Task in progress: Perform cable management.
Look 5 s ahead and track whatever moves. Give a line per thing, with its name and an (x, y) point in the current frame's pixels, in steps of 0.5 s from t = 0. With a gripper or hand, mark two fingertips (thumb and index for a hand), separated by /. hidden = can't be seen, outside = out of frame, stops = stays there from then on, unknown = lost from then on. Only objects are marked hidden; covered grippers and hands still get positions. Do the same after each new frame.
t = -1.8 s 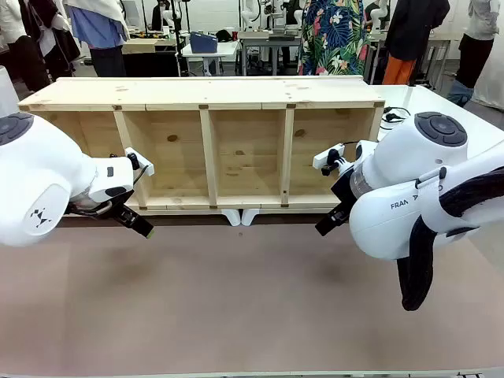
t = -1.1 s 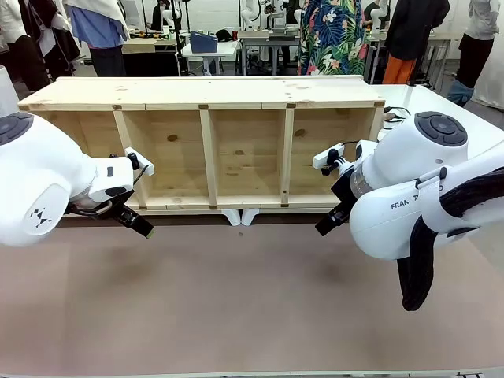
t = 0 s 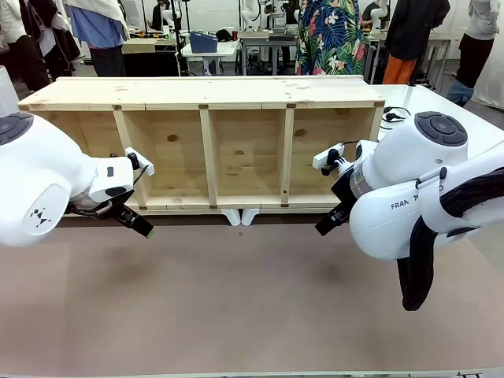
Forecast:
robot's left gripper: (154, 236)/(129, 220) (154, 236)/(129, 220) (154, 233)/(128, 216) (146, 202)/(117, 185) (104, 158)/(69, 136) (41, 133)/outside (10, 125)/outside stops
robot's right gripper: (346, 214)/(320, 233) (346, 214)/(320, 233) (347, 212)/(321, 230) (354, 186)/(326, 206) (387, 144)/(355, 169) (432, 108)/(392, 135) (458, 87)/(410, 116) stops

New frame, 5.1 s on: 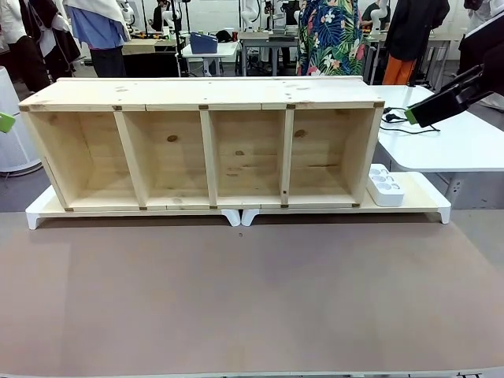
black power cable with plug: (400, 120) (402, 121) (402, 100) (381, 72) hidden hidden hidden hidden hidden hidden hidden
hand on the left: outside (394, 111)/(390, 120) (402, 75)/(408, 82) (366, 45)/(370, 52) outside (161, 54)/(166, 64) (121, 14)/(125, 25) outside outside outside outside
hand on the right: outside outside (401, 65)/(409, 70) (376, 43)/(379, 51) outside outside outside outside outside outside outside

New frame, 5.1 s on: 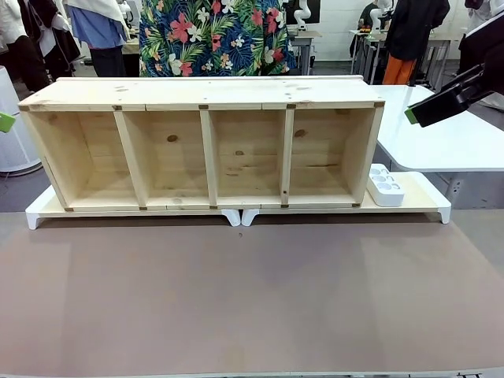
black power cable with plug: hidden hidden hidden hidden hidden hidden (170, 220) (161, 232) (155, 243) (152, 251) (150, 256)

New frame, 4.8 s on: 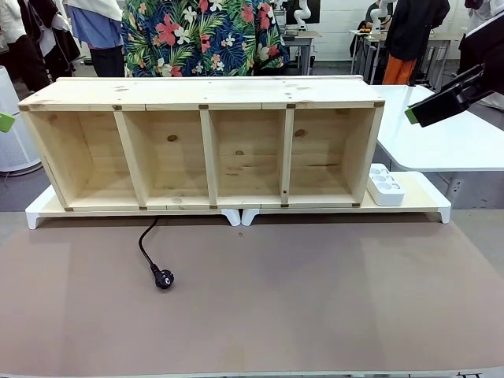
robot's right gripper: (459, 86)/(411, 116) (459, 86)/(411, 116) (459, 86)/(411, 116) (456, 87)/(409, 117) (392, 101)/(353, 134) (312, 128)/(278, 161) (261, 154)/(224, 182) (219, 184)/(181, 209) (196, 214)/(160, 240) (181, 230)/(144, 257) (178, 224)/(142, 251)

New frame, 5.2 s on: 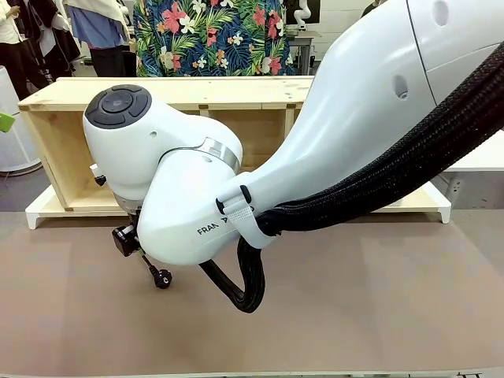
robot's right gripper: (178, 224)/(142, 251) (178, 224)/(142, 251) (159, 238)/(124, 261) (154, 258)/(119, 278) (157, 273)/(125, 294) (156, 271)/(124, 293) (160, 274)/(133, 294) (155, 281)/(144, 289) (153, 281)/(149, 284) stops

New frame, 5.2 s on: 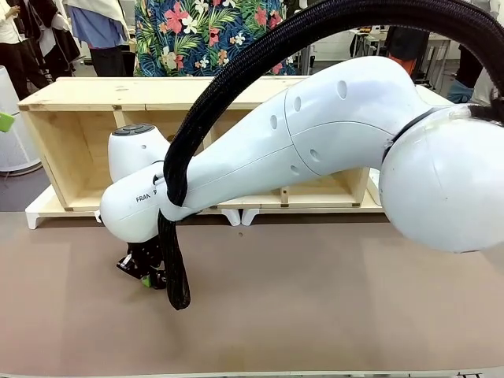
black power cable with plug: (150, 257) (151, 257) (153, 256) (164, 259) (185, 267) (201, 272) (211, 274) (213, 274) (238, 266) (271, 256) (301, 246)
robot's right gripper: (154, 281)/(148, 285) (154, 281)/(148, 285) (156, 279)/(151, 283) (172, 284)/(165, 289) (202, 297)/(195, 302) (233, 307)/(225, 311) (237, 306)/(229, 310) (237, 307)/(229, 311) (259, 305)/(251, 308) (324, 297)/(315, 299) (358, 277)/(349, 277)

